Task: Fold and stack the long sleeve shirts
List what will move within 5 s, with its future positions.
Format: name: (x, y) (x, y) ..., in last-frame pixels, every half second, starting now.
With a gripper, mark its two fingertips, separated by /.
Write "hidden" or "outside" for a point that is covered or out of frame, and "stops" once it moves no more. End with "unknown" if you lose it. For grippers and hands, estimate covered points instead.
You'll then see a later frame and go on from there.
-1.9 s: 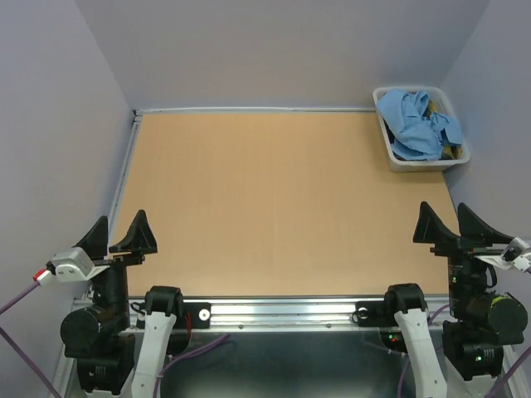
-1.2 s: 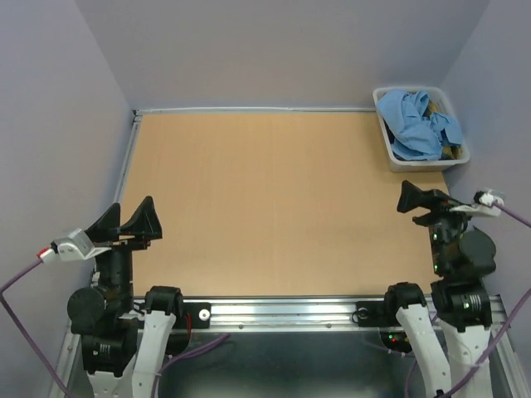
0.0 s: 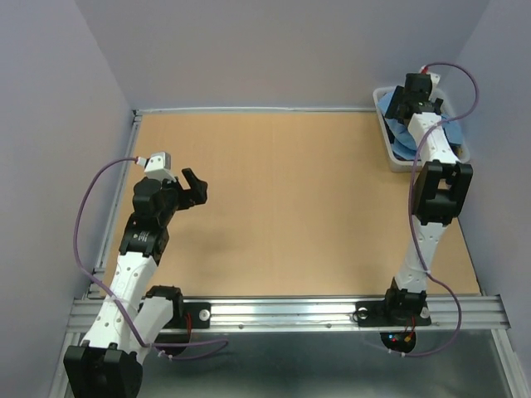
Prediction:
light blue long sleeve shirt: (417, 125) (419, 104) (421, 84) (293, 113) (209, 162) (238, 170) (266, 178) (278, 181) (277, 183) (277, 185) (286, 194)
robot's left gripper: (180, 187)/(205, 183) (181, 186)/(206, 182) (180, 184)/(206, 181) (178, 183)/(204, 179) (175, 182)/(201, 178) (178, 184)/(204, 180) (191, 192)/(215, 187) (200, 180)/(221, 171) (213, 187)/(228, 177) (234, 215)/(234, 215) (224, 224)/(244, 213)
robot's right gripper: (398, 116)/(423, 124) (413, 118)/(413, 118) (423, 38)/(423, 38) (271, 68)/(271, 68) (206, 113)/(206, 113) (305, 136)/(329, 140) (317, 166)/(342, 172) (325, 210)/(343, 224) (314, 214)/(323, 225) (335, 205)/(335, 205) (338, 174)/(354, 182)

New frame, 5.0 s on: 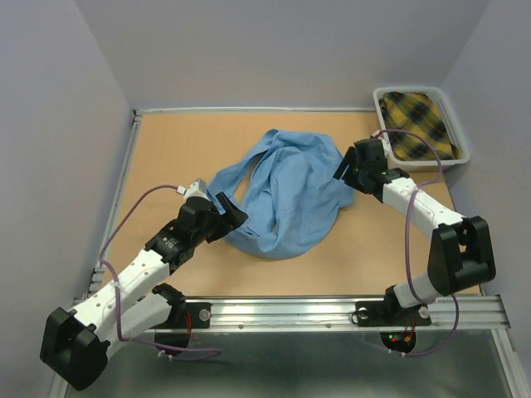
light blue long sleeve shirt: (286, 194) (281, 195) (283, 193) (288, 182) (286, 186) (282, 185) (279, 184) (278, 183) (278, 183) (278, 185) (277, 195)
robot's left gripper: (226, 226)/(245, 215) (222, 214)/(241, 205) (240, 210)/(252, 207) (229, 181)/(231, 181) (200, 150)/(219, 152) (182, 174)/(206, 166) (183, 196)/(201, 187) (184, 196)/(201, 188) (183, 196)/(200, 188) (182, 198)/(199, 190) (184, 219)/(200, 209)
robot's right gripper: (338, 174)/(354, 182) (306, 203)/(323, 207) (310, 221)/(327, 226) (331, 212)/(345, 219) (359, 207)/(375, 213) (284, 224)/(301, 220) (244, 252)/(256, 239) (237, 245)/(248, 232) (251, 245)/(251, 245) (265, 252)/(265, 252) (257, 255)/(269, 238)

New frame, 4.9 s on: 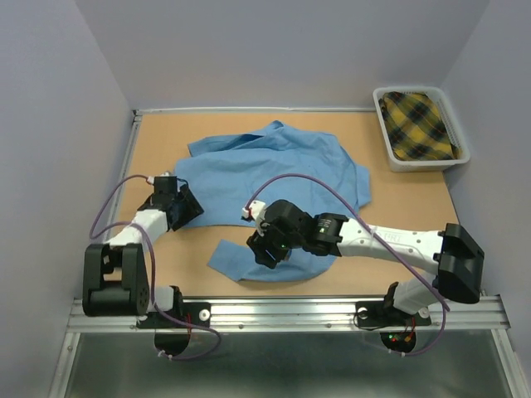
light blue long sleeve shirt: (277, 194) (278, 199) (279, 201) (279, 201) (279, 202) (282, 204) (290, 207) (289, 214) stops
robot's left gripper: (187, 220)/(201, 211) (200, 198)/(216, 190) (208, 209)/(223, 200) (205, 195)/(220, 187) (232, 197)/(248, 193) (235, 208)/(251, 205) (242, 226)/(257, 222) (226, 182)/(242, 177) (192, 189)/(209, 181) (209, 176)/(228, 174) (225, 168)/(242, 170)
robot's right gripper: (256, 260)/(264, 246) (307, 188)/(327, 187) (327, 214)/(346, 218) (312, 160)/(333, 156) (298, 144)/(316, 132) (314, 140)/(314, 140) (325, 134)/(340, 130) (299, 160)/(317, 155) (269, 226)/(284, 218) (275, 239)/(290, 231) (277, 240)/(292, 231)

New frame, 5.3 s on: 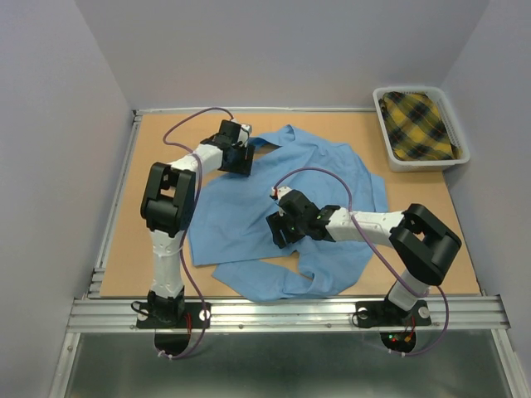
light blue long sleeve shirt: (289, 214) (285, 211) (284, 211) (279, 211) (279, 211) (279, 199) stops
robot's left gripper: (233, 171)/(249, 174) (231, 166)/(231, 166) (219, 124)/(229, 129) (202, 147)/(228, 149) (208, 212)/(230, 208) (200, 179)/(221, 172) (194, 178)/(217, 169) (203, 213)/(223, 202) (191, 222)/(210, 209) (195, 233)/(212, 220) (199, 241)/(213, 226)
robot's right gripper: (277, 240)/(292, 231) (277, 241)/(292, 233) (280, 243)/(295, 236) (288, 231)/(305, 223) (325, 191)/(343, 192) (335, 191)/(352, 195) (340, 178)/(357, 183) (340, 214)/(355, 221) (351, 216)/(365, 224) stops

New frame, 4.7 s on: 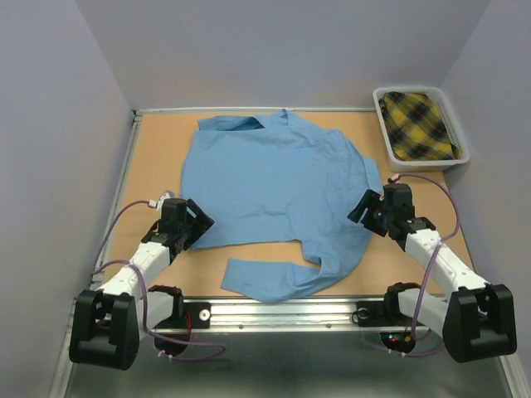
robot's left gripper: (197, 236)/(212, 221) (196, 240)/(211, 224) (194, 219)/(210, 206) (187, 210)/(203, 197) (188, 234)/(201, 218) (193, 232)/(200, 220) (192, 225)/(192, 225) (189, 221)/(189, 221) (189, 224)/(189, 224) (188, 224)/(188, 224) (184, 227)/(184, 227)
robot's right gripper: (349, 216)/(364, 224) (347, 218)/(362, 226) (348, 222)/(362, 229) (352, 207)/(366, 214) (361, 212)/(377, 219) (361, 217)/(376, 225) (360, 221)/(376, 229) (359, 227)/(373, 236) (357, 230)/(368, 238) (361, 228)/(364, 231) (368, 234)/(368, 234)

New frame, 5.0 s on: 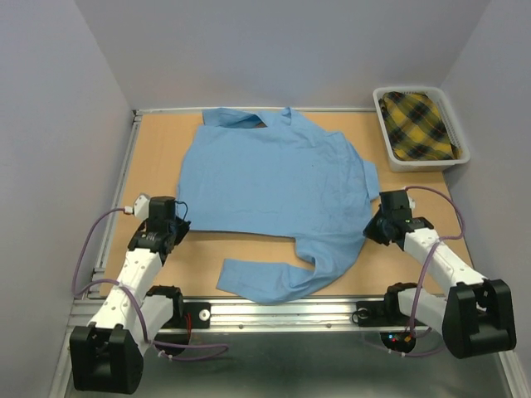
light blue long sleeve shirt: (278, 190) (278, 185) (278, 181) stops
robot's left gripper: (184, 227)/(184, 227) (181, 210)/(181, 210) (186, 201)/(186, 201) (188, 193)/(189, 193) (180, 195)/(197, 182) (198, 190)/(218, 179) (255, 246)/(275, 249) (276, 258)/(288, 263) (267, 234)/(282, 238) (256, 236)/(275, 242) (211, 238)/(229, 229)
robot's right gripper: (368, 234)/(368, 234) (368, 214)/(368, 214) (364, 204)/(364, 204) (362, 198)/(363, 199) (360, 196)/(372, 201) (357, 186)/(374, 194) (351, 207)/(367, 214) stops

